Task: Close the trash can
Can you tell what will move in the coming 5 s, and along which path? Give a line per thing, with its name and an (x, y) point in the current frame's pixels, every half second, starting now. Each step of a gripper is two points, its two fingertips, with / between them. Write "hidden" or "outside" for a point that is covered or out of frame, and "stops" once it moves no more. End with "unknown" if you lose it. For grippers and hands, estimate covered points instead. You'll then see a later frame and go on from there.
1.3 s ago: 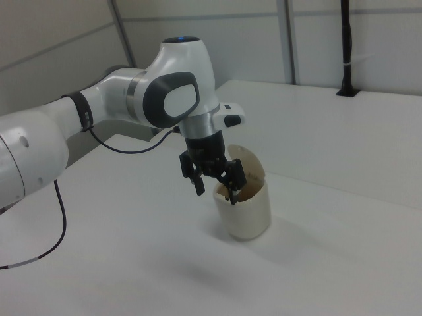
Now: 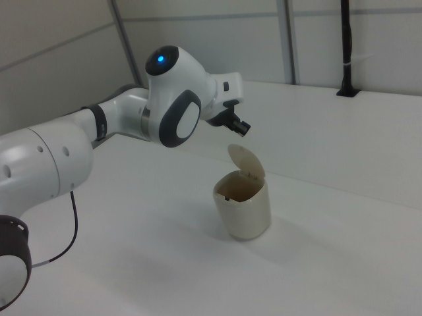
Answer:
cream trash can lid: (247, 162) (242, 167) (240, 176) (240, 181) (240, 183) stops
black robot gripper: (239, 134)/(243, 136) (237, 154)/(240, 156) (230, 174)/(233, 176) (227, 184)/(230, 186) (228, 185)/(231, 187) (230, 186)/(233, 188) (221, 184)/(233, 188) (208, 181)/(232, 188) (203, 180)/(232, 189) stops

